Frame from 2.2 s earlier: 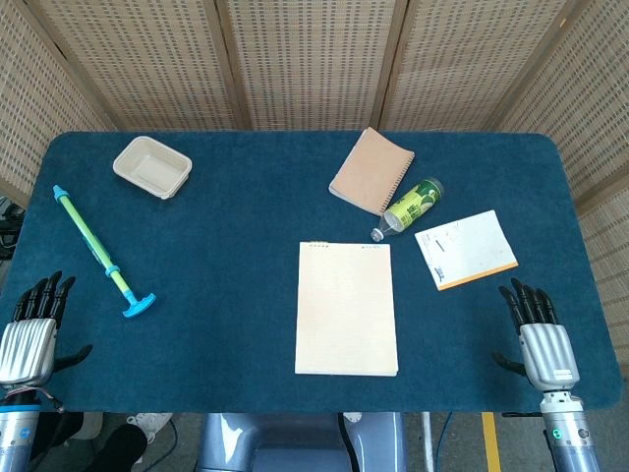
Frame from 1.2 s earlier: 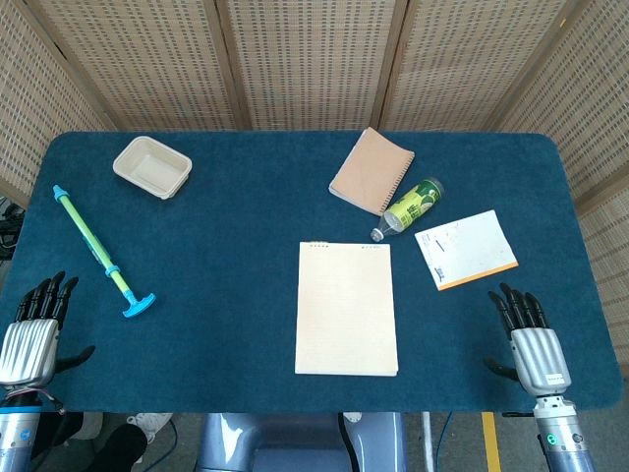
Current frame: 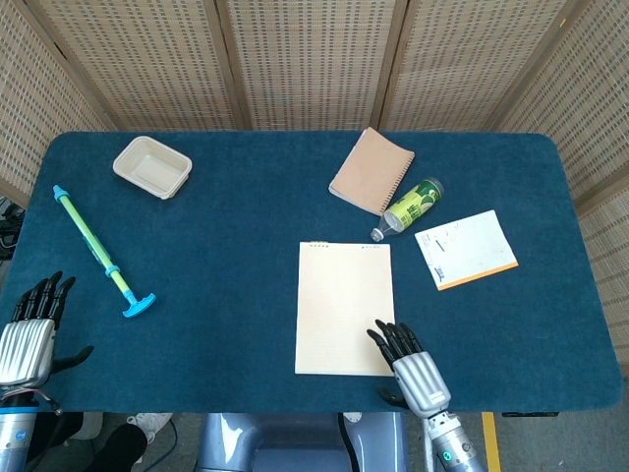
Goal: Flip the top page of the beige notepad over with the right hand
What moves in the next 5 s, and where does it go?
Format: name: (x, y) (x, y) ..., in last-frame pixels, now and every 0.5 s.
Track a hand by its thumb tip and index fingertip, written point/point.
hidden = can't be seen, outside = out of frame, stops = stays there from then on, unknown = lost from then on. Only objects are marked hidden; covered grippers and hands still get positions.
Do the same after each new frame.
beige notepad: (346, 309) (346, 309) (346, 309) (346, 309) (346, 309) (346, 308) (346, 305) (345, 298) (344, 292) (342, 290) (340, 286)
right robot hand: (377, 389)/(368, 330) (370, 387)/(358, 329) (362, 382)/(352, 326) (358, 379)/(348, 324) (355, 377)/(347, 322) (355, 375)/(346, 321) (355, 371)/(347, 321) (356, 361)/(346, 312) (355, 353)/(342, 300) (349, 348)/(333, 292) (343, 336)/(329, 298)

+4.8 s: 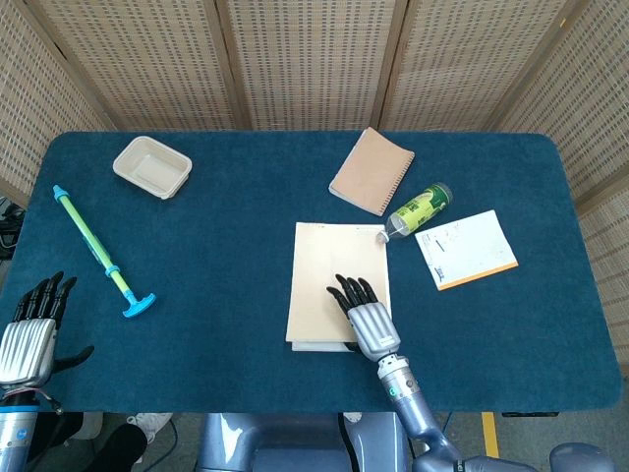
beige notepad: (340, 287) (340, 286) (345, 296) (359, 321) (369, 345) (379, 360) (379, 360) (372, 353) (369, 336) (364, 320) (360, 313)
left robot hand: (93, 346)/(76, 277) (94, 347)/(77, 278) (95, 348)/(79, 279) (98, 349)/(82, 280) (99, 350)/(85, 280) (100, 351)/(85, 282) (99, 351)/(85, 281) (102, 348)/(90, 280) (99, 343)/(86, 275) (100, 342)/(87, 275) (97, 339)/(83, 272)
right robot hand: (344, 341)/(326, 288) (343, 328)/(333, 309) (354, 324)/(345, 318) (374, 352)/(364, 346) (387, 380)/(376, 373) (404, 396)/(392, 387) (390, 363)/(380, 357) (369, 297)/(361, 292) (358, 257)/(350, 251) (343, 224)/(335, 217) (325, 210)/(318, 203)

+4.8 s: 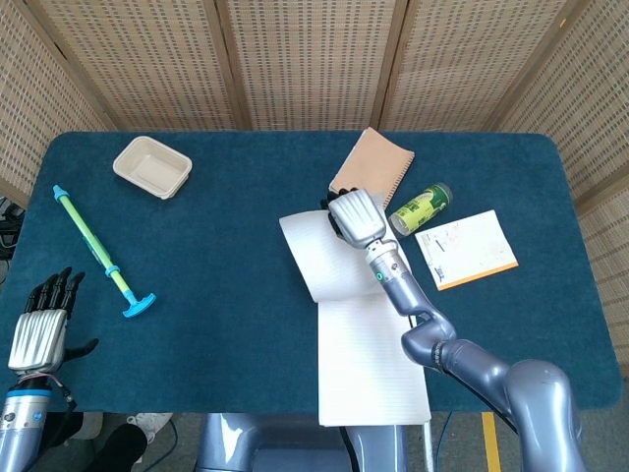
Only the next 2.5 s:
beige notepad: (361, 315) (359, 311) (354, 308) (350, 303) (353, 305) (357, 308)
right robot hand: (329, 213)/(322, 206) (318, 205)/(313, 198) (308, 212)/(297, 191) (306, 210)/(288, 159) (306, 206)/(287, 143) (342, 229)/(326, 165)

